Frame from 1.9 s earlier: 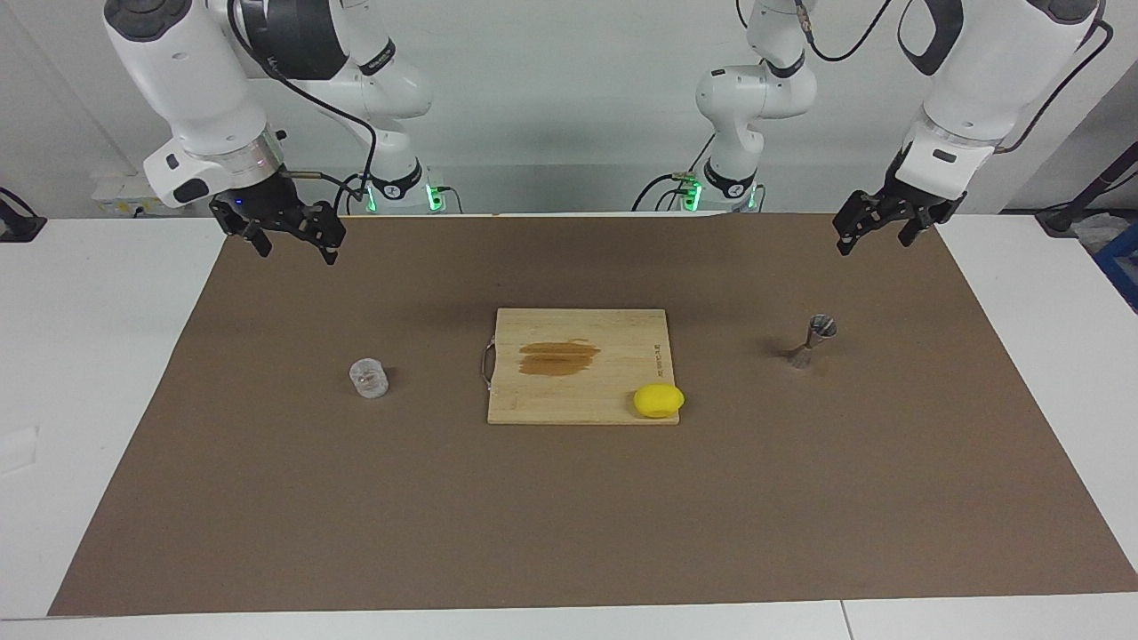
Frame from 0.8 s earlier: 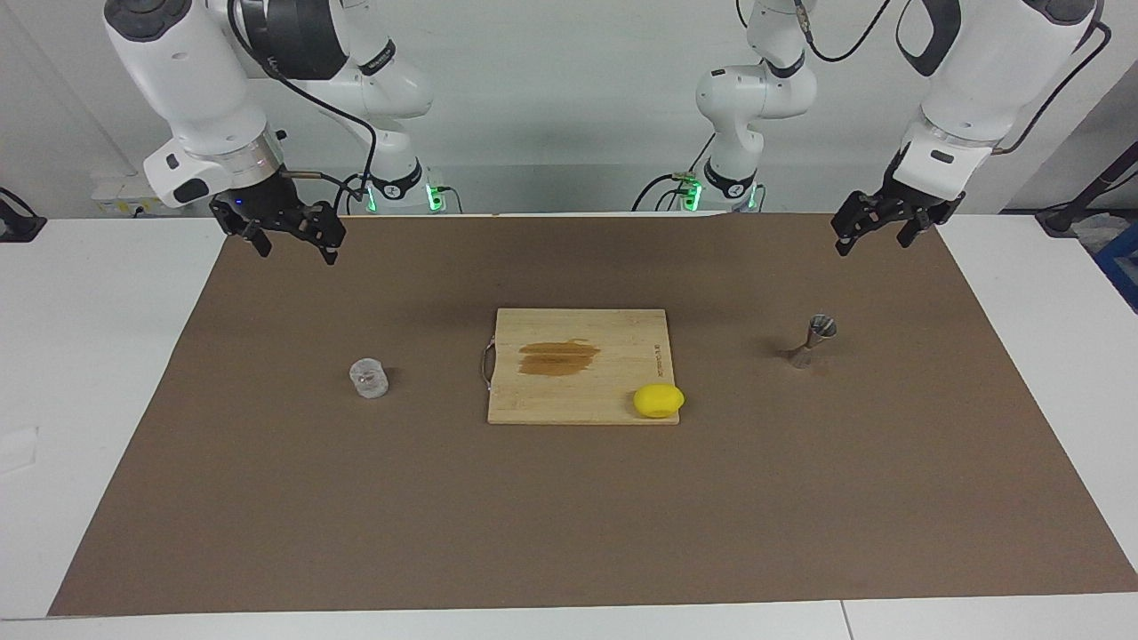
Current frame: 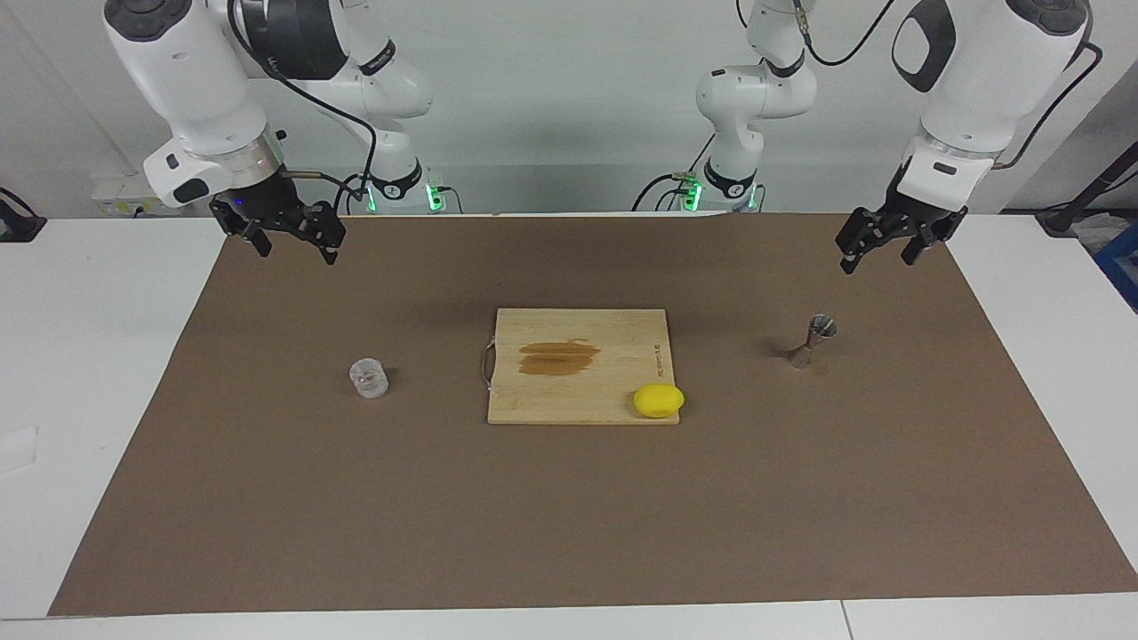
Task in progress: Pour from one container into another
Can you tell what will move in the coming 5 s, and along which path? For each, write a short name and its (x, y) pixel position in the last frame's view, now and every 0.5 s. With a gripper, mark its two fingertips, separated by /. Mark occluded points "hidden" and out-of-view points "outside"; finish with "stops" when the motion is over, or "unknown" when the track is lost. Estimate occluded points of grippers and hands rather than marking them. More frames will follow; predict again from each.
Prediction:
robot's left gripper: (841, 294)/(895, 286) (824, 298)/(876, 291) (821, 309)/(872, 301) (792, 310)/(845, 306) (776, 307)/(830, 313) (796, 292)/(842, 316) (816, 297)/(854, 332) (832, 319)/(857, 364) (838, 304)/(854, 353) (828, 286)/(841, 333) (818, 283)/(834, 326)

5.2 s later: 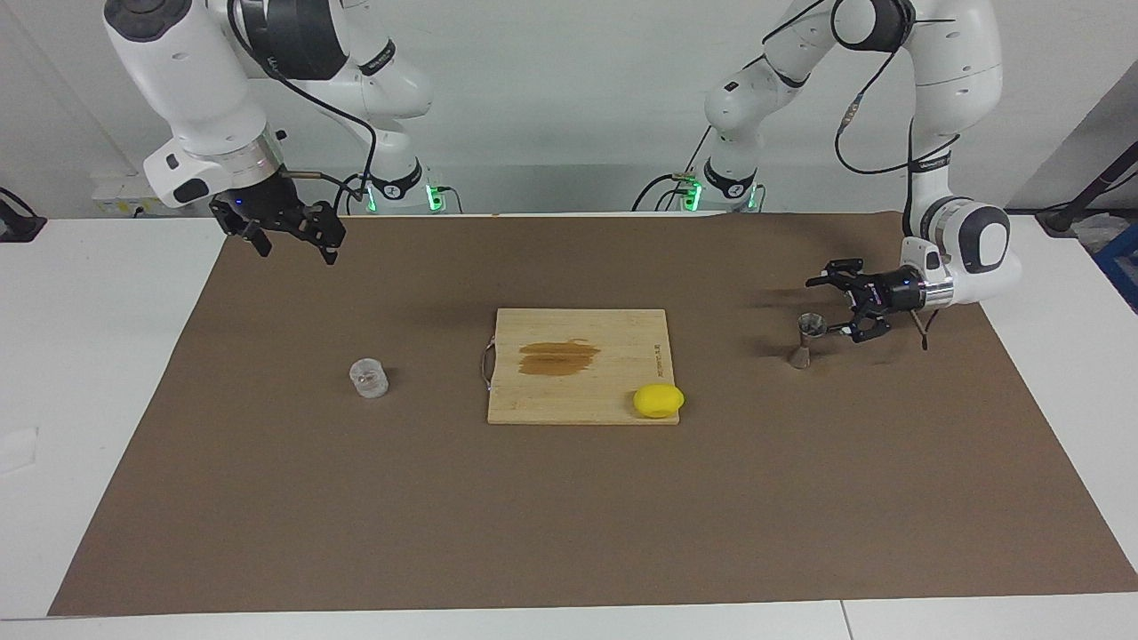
metal jigger: (807, 340) (813, 341) (813, 341) (813, 341) (813, 341) (813, 341) (810, 343) (779, 345) (730, 345) (695, 342) (678, 341)
robot's left gripper: (809, 286)/(827, 329) (821, 289)/(842, 331) (819, 298)/(842, 341) (810, 305)/(833, 347) (810, 307)/(832, 347) (810, 312)/(828, 344) (814, 321)/(828, 345) (799, 325)/(812, 349) (738, 322)/(746, 348) (700, 320)/(705, 347) (683, 320)/(687, 348)

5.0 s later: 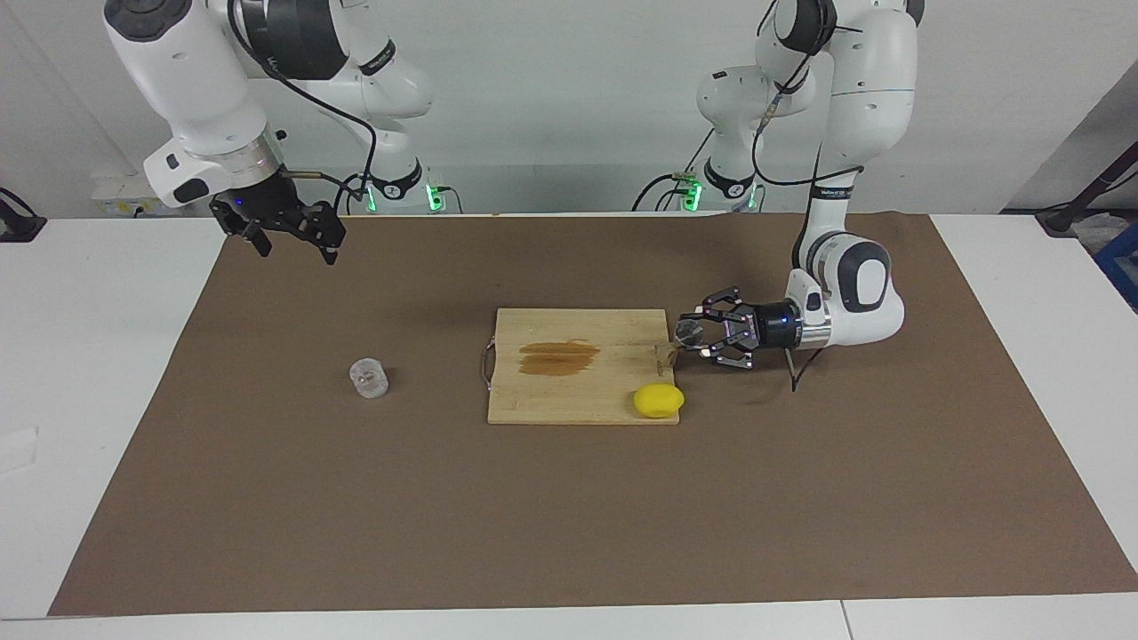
metal jigger: (677, 341) (637, 341) (599, 343) (565, 340) (562, 350) stops
robot's left gripper: (682, 321)/(687, 349) (638, 322)/(643, 350) (598, 323)/(603, 351) (555, 316)/(560, 342) (557, 321)/(563, 346) (555, 324)/(561, 348) (552, 324)/(558, 347) (553, 318)/(564, 357) (587, 317)/(602, 359) (648, 303)/(661, 343) (742, 276)/(751, 316)
robot's right gripper: (269, 252)/(330, 259) (269, 252)/(330, 259) (264, 252)/(325, 260) (267, 248)/(318, 269) (307, 273)/(326, 311) (317, 325)/(317, 370) (331, 354)/(329, 397) (349, 357)/(349, 399) (363, 359)/(361, 398) (368, 362)/(365, 398) (373, 364)/(370, 394)

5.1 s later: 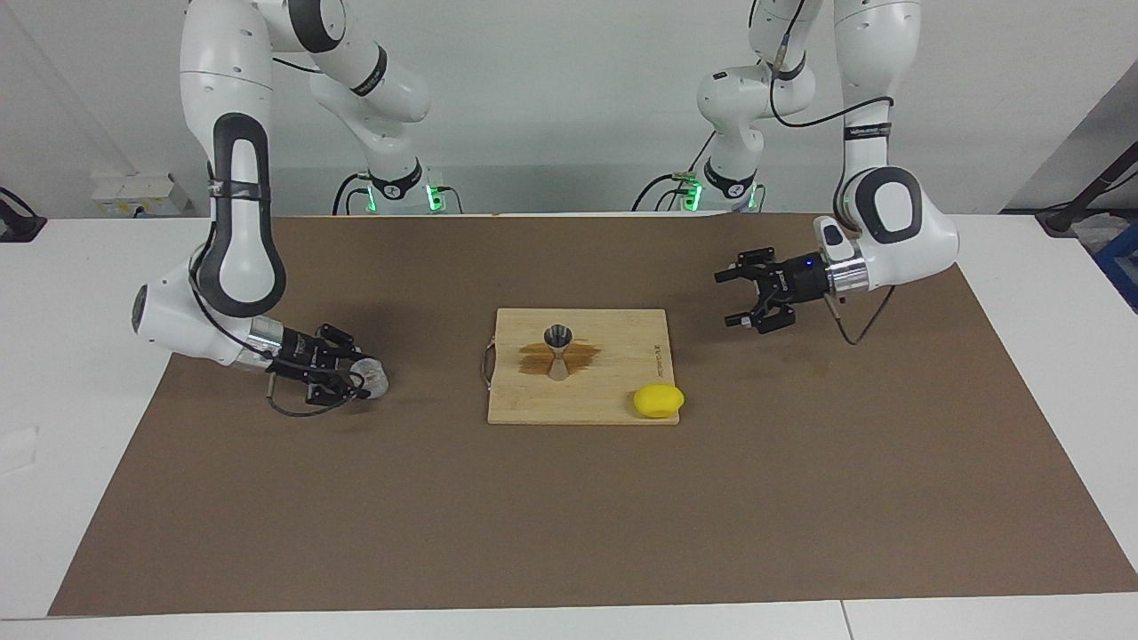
small clear glass: (368, 377) (384, 369) (465, 352) (504, 344) (523, 338) stops
robot's left gripper: (762, 271)/(770, 311) (849, 241)/(853, 281) (916, 201)/(922, 242) (905, 175)/(923, 223) (841, 170)/(876, 220) (815, 181)/(869, 216) (837, 207)/(899, 213) (850, 212)/(911, 214) (867, 229)/(927, 229) (864, 238)/(925, 237) (863, 258)/(923, 257)
robot's right gripper: (374, 367)/(372, 392) (390, 359)/(387, 382) (466, 346)/(464, 371) (515, 335)/(516, 359) (522, 324)/(529, 345) (525, 320)/(535, 341) (522, 324)/(535, 343) (524, 323)/(538, 343) (524, 323)/(538, 343) (528, 321)/(540, 341) (522, 328)/(531, 350)

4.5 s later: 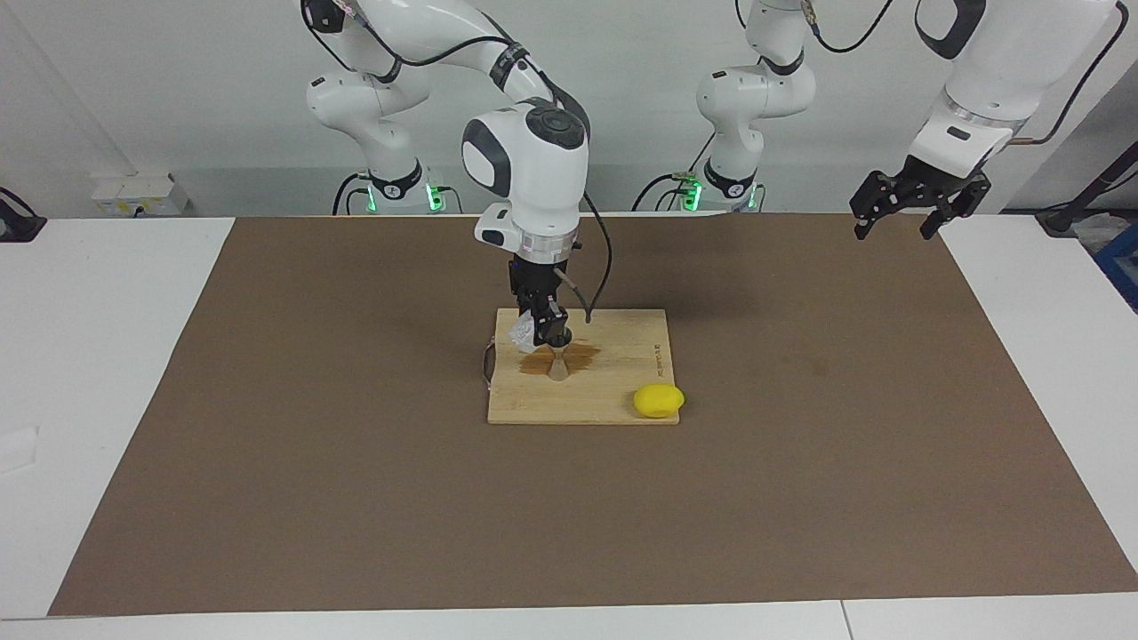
small clear glass: (526, 332) (523, 337) (499, 348) (412, 372) (370, 377) (359, 379) stops
robot's left gripper: (863, 240)/(924, 239) (863, 259)/(924, 258) (860, 257)/(920, 256) (858, 254)/(918, 254) stops
robot's right gripper: (528, 321)/(540, 341) (523, 328)/(530, 351) (478, 349)/(480, 374) (408, 363)/(406, 388) (369, 370)/(368, 393) (356, 359)/(351, 401) (325, 333)/(337, 367) (325, 335)/(369, 350) (308, 329)/(362, 340) (281, 266)/(341, 278) (292, 257)/(351, 268)

